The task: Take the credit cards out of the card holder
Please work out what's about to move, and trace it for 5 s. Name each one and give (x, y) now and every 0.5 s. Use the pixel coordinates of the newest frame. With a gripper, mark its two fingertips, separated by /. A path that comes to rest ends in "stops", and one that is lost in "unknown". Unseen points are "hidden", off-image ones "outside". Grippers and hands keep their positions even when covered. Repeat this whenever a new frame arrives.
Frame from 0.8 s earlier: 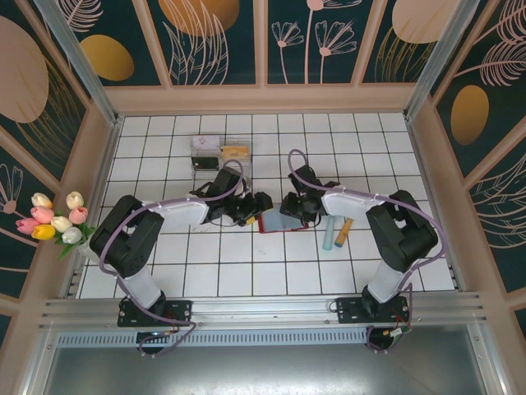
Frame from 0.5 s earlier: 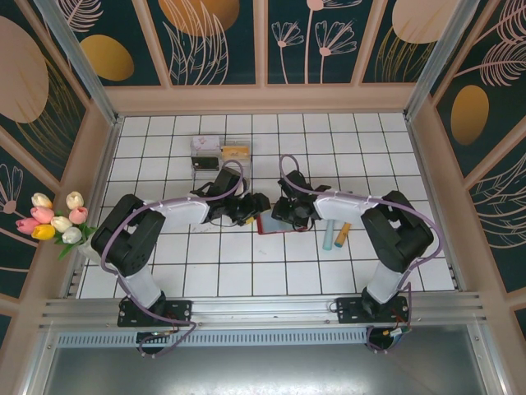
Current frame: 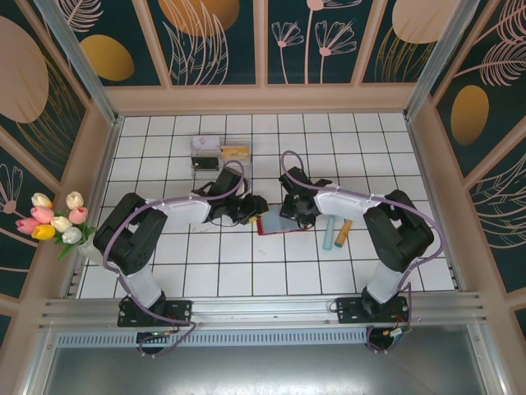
robot's left gripper: (260, 216)/(268, 211) (263, 220)/(271, 215) (261, 220)/(271, 214) (259, 221)/(267, 217) (262, 222)/(268, 219) (269, 219)/(275, 216) (277, 214)/(283, 211) (279, 213)/(284, 210) (261, 210)/(273, 206) (200, 164)/(228, 156) (150, 168)/(180, 157)
robot's right gripper: (287, 213)/(298, 216) (288, 215)/(300, 217) (288, 215)/(300, 217) (288, 215)/(300, 218) (289, 215)/(300, 218) (288, 215)/(300, 218) (290, 216)/(300, 219) (294, 207)/(303, 211) (292, 206)/(303, 210) (321, 168)/(345, 175) (372, 160)/(402, 174)

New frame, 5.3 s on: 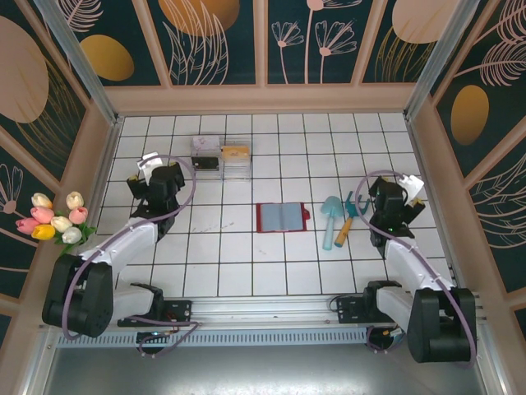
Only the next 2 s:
robot's left gripper: (137, 176)/(167, 165) (130, 189)/(159, 179) (141, 182)/(170, 177) stops
robot's right gripper: (388, 182)/(416, 198) (373, 187)/(402, 197) (361, 181)/(390, 187) stops

